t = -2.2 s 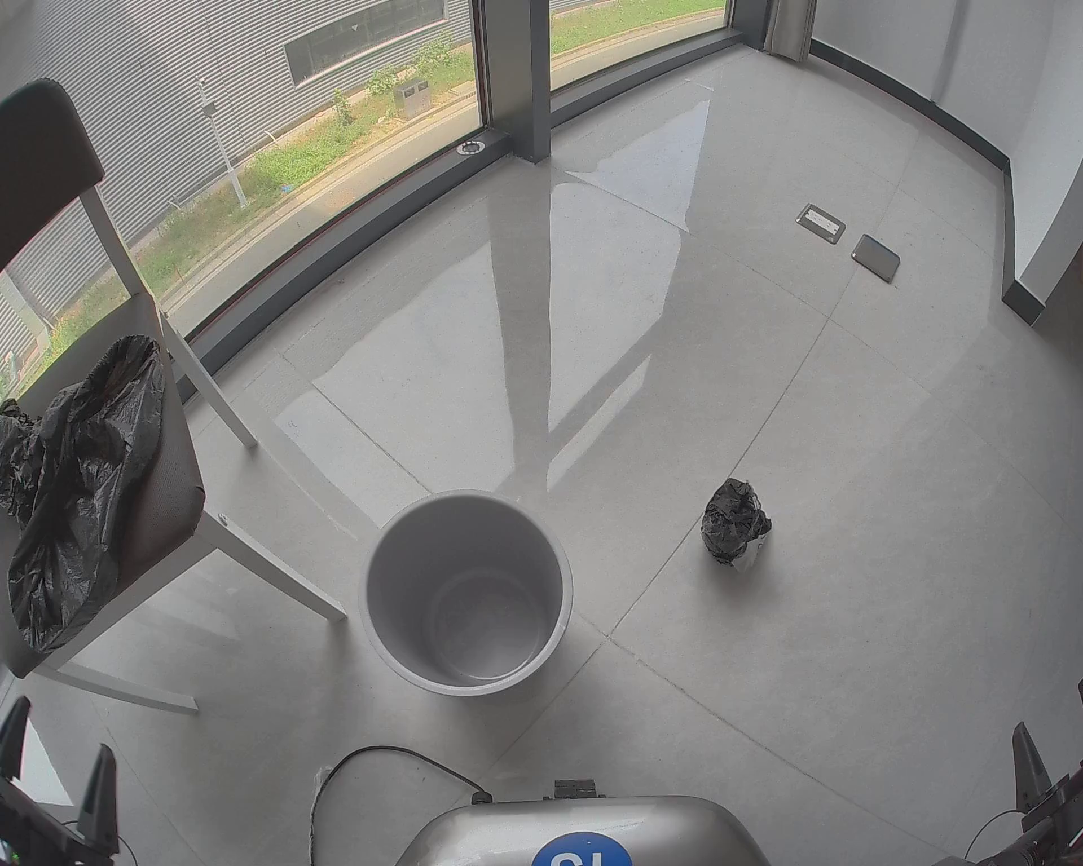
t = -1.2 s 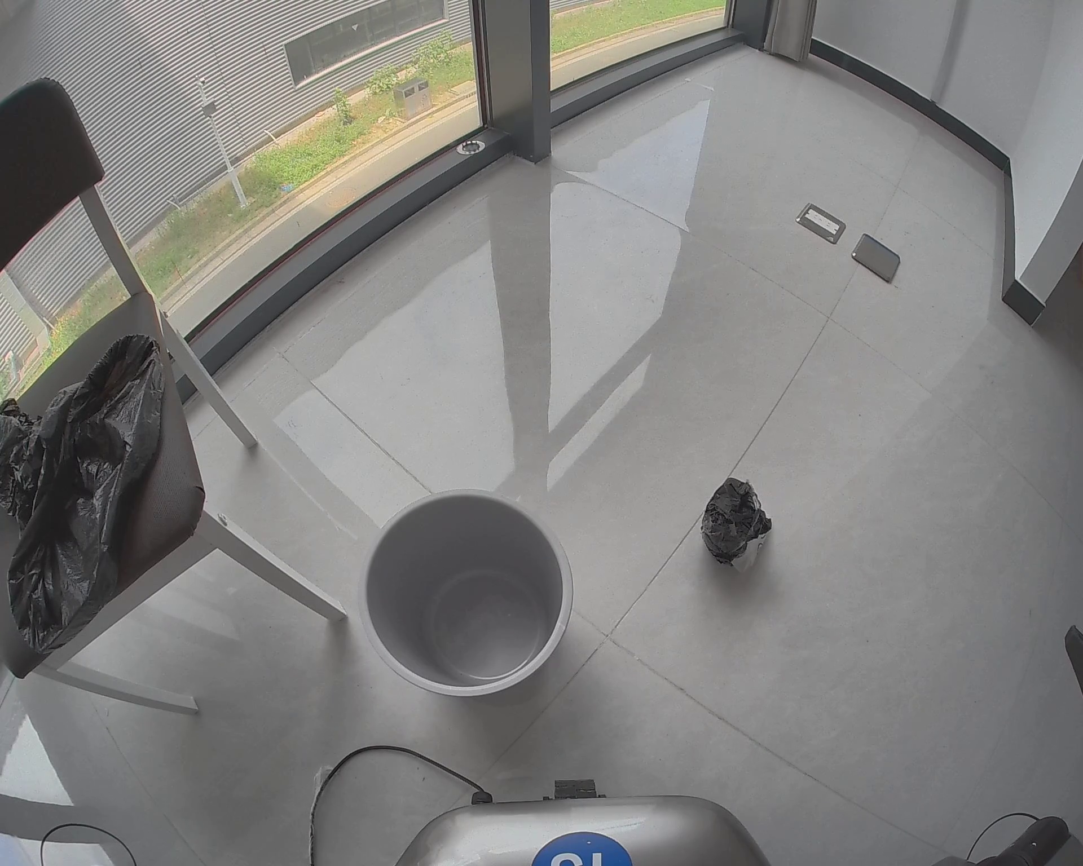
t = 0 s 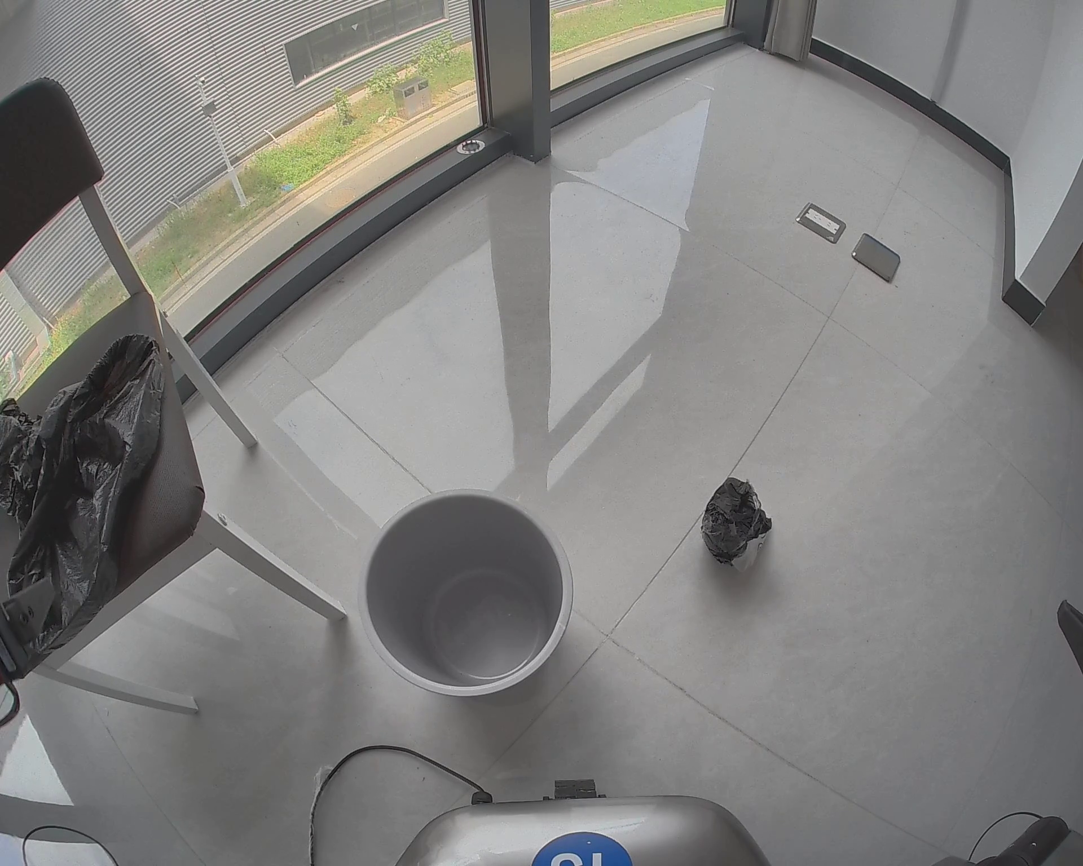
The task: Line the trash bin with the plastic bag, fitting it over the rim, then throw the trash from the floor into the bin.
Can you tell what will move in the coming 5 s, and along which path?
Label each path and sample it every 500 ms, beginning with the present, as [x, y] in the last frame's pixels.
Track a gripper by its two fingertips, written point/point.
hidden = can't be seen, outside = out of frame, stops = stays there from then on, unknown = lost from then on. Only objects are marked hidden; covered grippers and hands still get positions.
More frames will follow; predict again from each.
black plastic bag: [78, 484] [78, 484] [78, 484] [78, 484] [78, 484] [78, 484] [77, 485] [75, 491] [75, 492] [84, 479] [96, 462]
robot's left gripper: outside/[49, 590] outside/[31, 520] outside/[29, 563] outside/[25, 589] outside/[28, 592] [6, 646]/[36, 591] [16, 649]/[42, 592] [33, 637]/[39, 621] [26, 616]/[28, 612] [16, 586]/[18, 583] outside
robot's right gripper: [1066, 601]/outside [1059, 608]/outside [1052, 619]/outside [1053, 617]/outside [1055, 615]/outside [1056, 613]/outside [1058, 611]/outside [1057, 613]/outside [1054, 618]/outside [1052, 620]/outside [1045, 636]/outside

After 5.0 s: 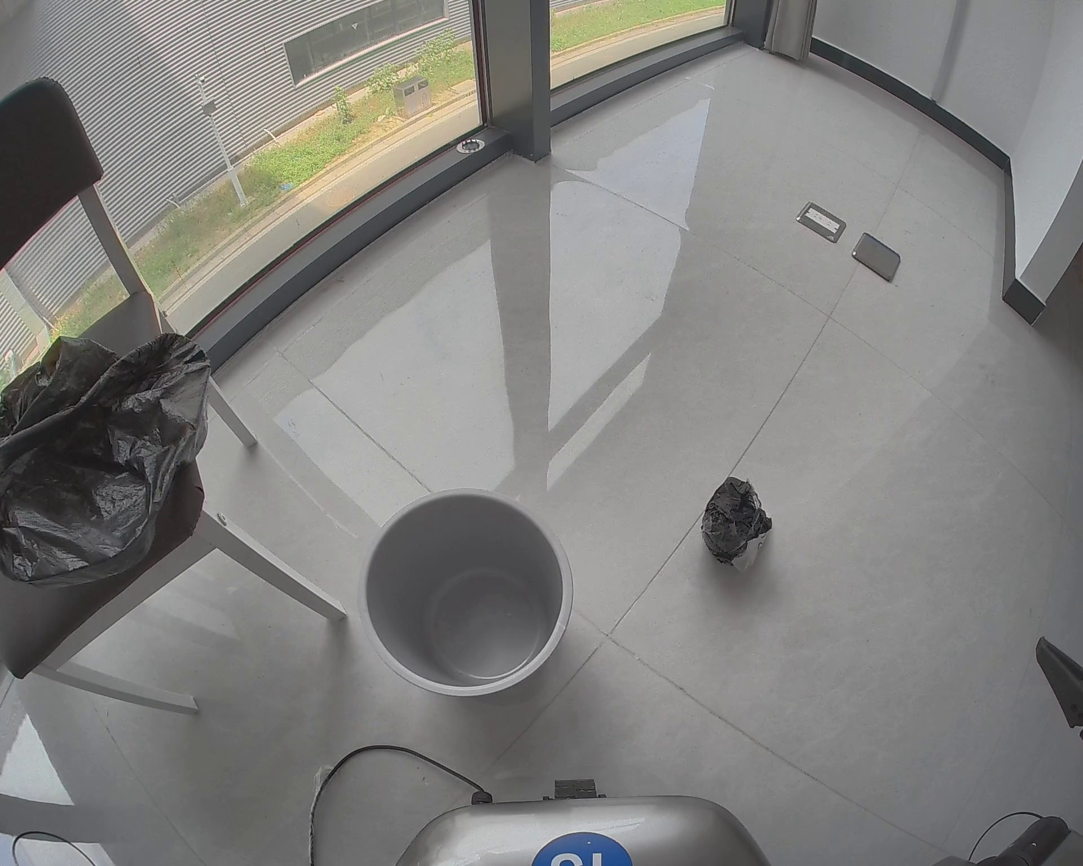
black plastic bag: [96, 462] [120, 500] [135, 533] [148, 559] [166, 548] [209, 499] [279, 461] [350, 424] [428, 375] [489, 371] [500, 348]
robot's left gripper: outside [1, 524]/[3, 521] [7, 543]/[9, 540] [26, 592]/[28, 591] outside [61, 429]/[64, 431] [222, 359]/[227, 359] [285, 311]/[291, 310] [375, 244]/[383, 243] [442, 214]/[450, 212] [457, 186]/[465, 183]
robot's right gripper: [1045, 636]/outside [1040, 669]/outside [1030, 681]/outside [1019, 684]/[1081, 618] [1005, 692]/[1065, 618] [999, 698]/[1057, 617] [985, 694]/[1041, 613] [974, 678]/[1028, 605] [927, 633]/[980, 565] [811, 540]/[867, 481] [666, 519]/[726, 457]

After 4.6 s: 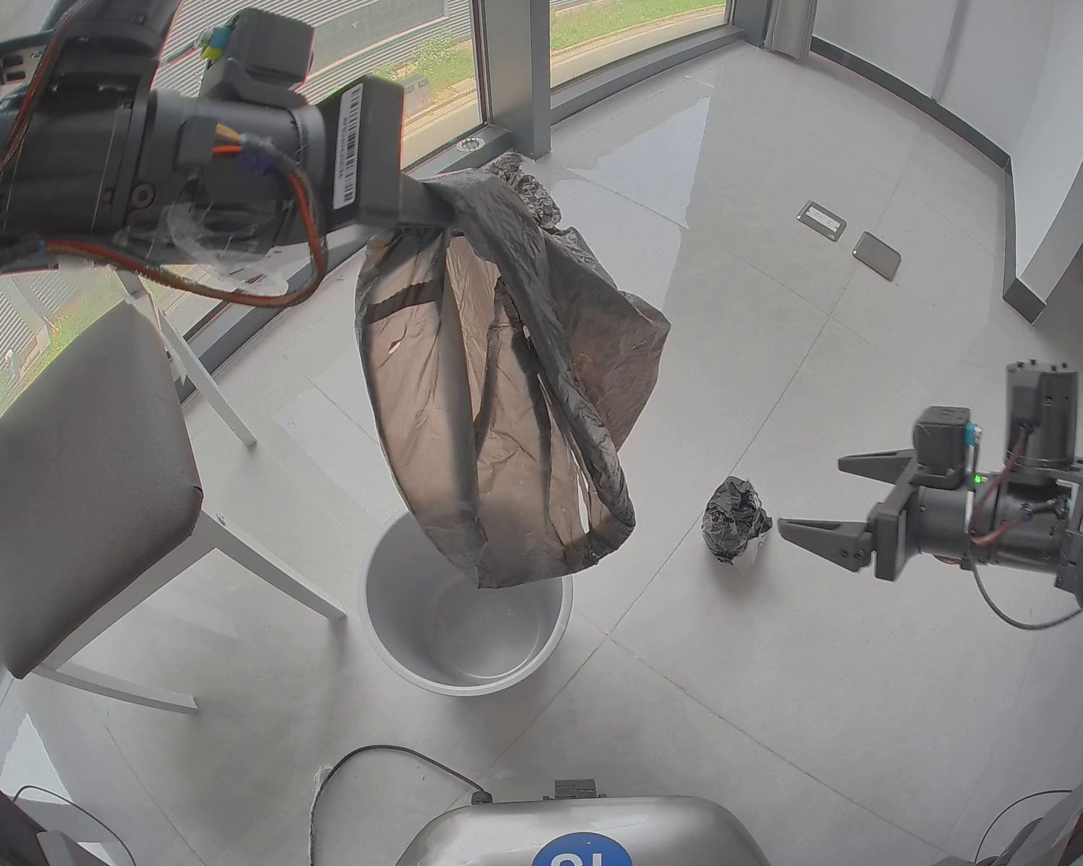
black plastic bag: [501, 372] [499, 342] [521, 332] [525, 316] [521, 325] [512, 449] [490, 590] [492, 644] [497, 628] [489, 609] [482, 590]
robot's left gripper: [445, 213]/[453, 211] [460, 176]/[469, 173] [478, 151]/[487, 147] [486, 130]/[495, 126] [486, 135]/[495, 131] [414, 286]/[423, 283] [318, 535]/[325, 536] [332, 600]/[339, 601] [367, 592]/[374, 592] [369, 577]/[376, 577] [344, 550]/[350, 550]
robot's right gripper: [782, 523]/[839, 466] [647, 528]/[707, 465] [600, 503]/[663, 443] [585, 502]/[645, 447] [605, 473]/[608, 471] [638, 528]/[641, 525] [642, 706]/[644, 702] [643, 720]/[645, 716] [640, 692]/[642, 689] [623, 651]/[626, 648] [608, 606]/[611, 603]

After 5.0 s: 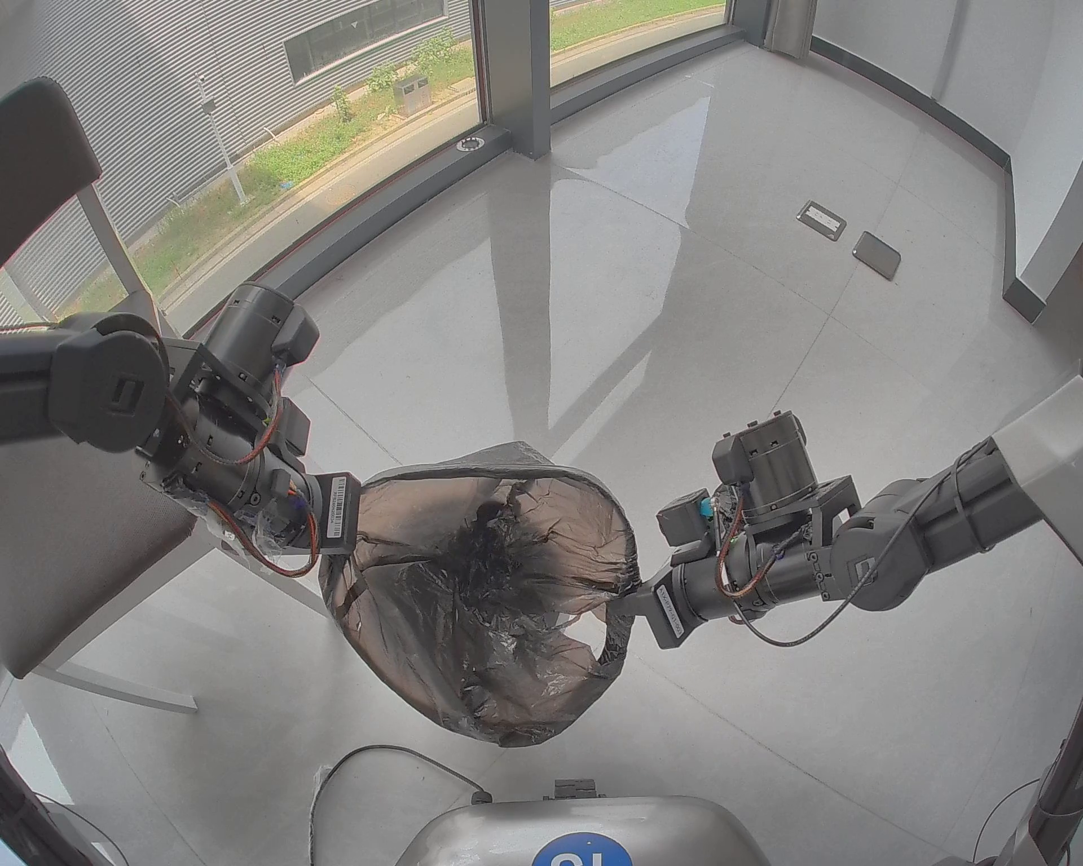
black plastic bag: [482, 590] [475, 579] [467, 572] [457, 580] [448, 586] [443, 588] [454, 594] stops
robot's left gripper: [344, 550]/[350, 550] [342, 525]/[348, 524] [323, 511]/[328, 510] [329, 512]/[334, 512] [313, 514]/[317, 513] [292, 529]/[297, 529] [255, 508]/[340, 517] [256, 490]/[346, 498] [260, 461]/[357, 469] [256, 432]/[354, 435] [255, 420]/[353, 421]
robot's right gripper: [608, 606]/[611, 603] [590, 595]/[593, 593] [598, 566]/[601, 565] [562, 583]/[613, 551] [554, 577]/[614, 536] [549, 577]/[610, 532] [544, 574]/[605, 528] [541, 568]/[581, 487] [495, 548]/[531, 468] [500, 558]/[533, 481] [506, 567]/[537, 494]

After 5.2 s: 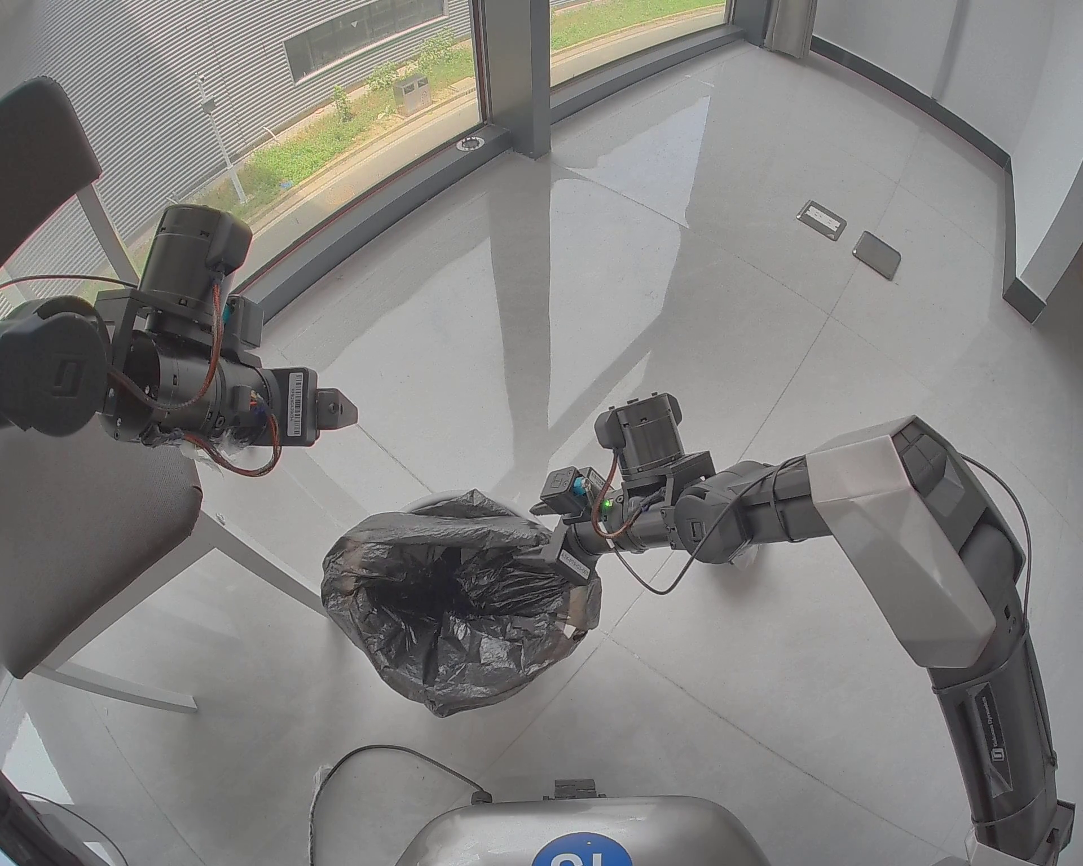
robot's left gripper: [255, 418]/[352, 418] [248, 423]/[345, 422] [240, 431]/[336, 431] [236, 429]/[333, 428] [238, 441]/[335, 443] [242, 431]/[339, 431] [242, 440]/[338, 441] [237, 446]/[334, 448] [240, 449]/[337, 453] [277, 456]/[372, 486] [354, 478]/[438, 522]
robot's right gripper: [516, 554]/[533, 515] [515, 512]/[516, 509] [523, 480]/[524, 477] [510, 505]/[542, 449] [501, 518]/[540, 448] [507, 537]/[543, 468] [526, 505]/[528, 502] [541, 499]/[543, 496] [513, 532]/[546, 482] [506, 480]/[553, 413] [648, 437]/[696, 366]

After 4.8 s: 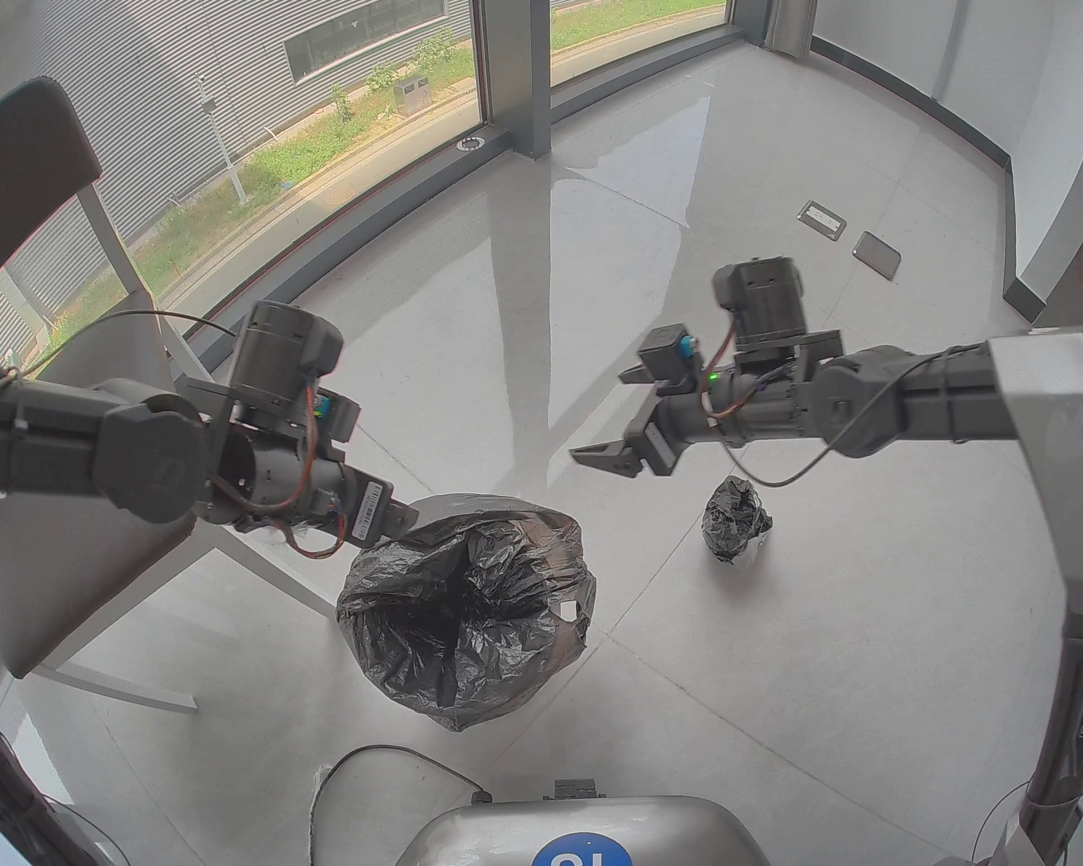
robot's left gripper: [323, 474]/[413, 515] [374, 479]/[448, 526] [361, 485]/[432, 526] [355, 466]/[428, 499] [363, 466]/[440, 492] [375, 467]/[461, 483] [388, 449]/[481, 469] [359, 425]/[455, 444] [345, 398]/[444, 413] [333, 398]/[433, 413] [330, 387]/[430, 401]
robot's right gripper: [575, 451]/[623, 381] [724, 422]/[773, 352] [745, 426]/[793, 355] [747, 435]/[794, 363] [750, 442]/[796, 370] [798, 483]/[844, 418] [806, 479]/[853, 423] [769, 460]/[815, 414] [738, 466]/[782, 424] [724, 481]/[767, 439] [715, 504]/[757, 465]

